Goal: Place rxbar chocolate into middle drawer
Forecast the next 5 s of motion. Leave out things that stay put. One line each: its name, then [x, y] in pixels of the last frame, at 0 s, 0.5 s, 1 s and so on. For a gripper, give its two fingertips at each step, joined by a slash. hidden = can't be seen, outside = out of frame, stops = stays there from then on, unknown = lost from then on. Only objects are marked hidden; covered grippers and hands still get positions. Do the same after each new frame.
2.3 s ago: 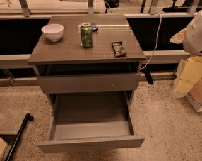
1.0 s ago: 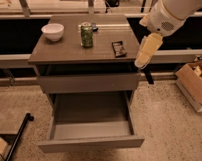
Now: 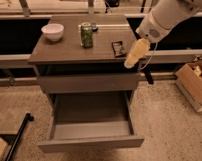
robot gripper with yellow fingers: [128, 66]/[137, 31] [120, 65]/[132, 36] [115, 65]/[130, 42] [112, 62]/[128, 43] [112, 61]/[126, 43] [112, 60]/[126, 42] [112, 59]/[125, 42] [112, 59]/[125, 42] [112, 59]/[124, 42] [112, 59]/[124, 42] [110, 60]/[123, 42]

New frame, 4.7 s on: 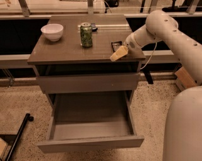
black rxbar chocolate bar: [119, 49] [119, 49] [119, 49] [119, 49] [119, 49] [119, 49] [119, 49] [117, 49] [113, 47] [114, 47] [114, 52]
robot gripper with yellow fingers: [112, 59]/[124, 42] [110, 60]/[123, 42] [110, 60]/[124, 42] [110, 58]/[124, 40] [110, 58]/[124, 40] [111, 58]/[124, 41] [111, 58]/[124, 41] [112, 55]/[121, 43] [114, 51]/[116, 46] [115, 51]/[117, 46] [117, 57]/[119, 49]

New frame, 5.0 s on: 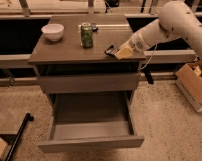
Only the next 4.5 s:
black rxbar chocolate bar: [114, 52] [112, 69] [112, 93] [110, 95] [102, 102] [95, 113] [90, 123] [92, 124] [93, 124] [94, 124]
robot gripper with yellow fingers: [117, 57]/[119, 49] [116, 73]/[116, 65] [119, 96]/[116, 87] [116, 98]/[113, 90] [109, 105]/[106, 96] [101, 115]/[99, 107] [95, 125]/[93, 119] [96, 127]/[95, 120] [97, 126]/[97, 121] [98, 126]/[98, 121]

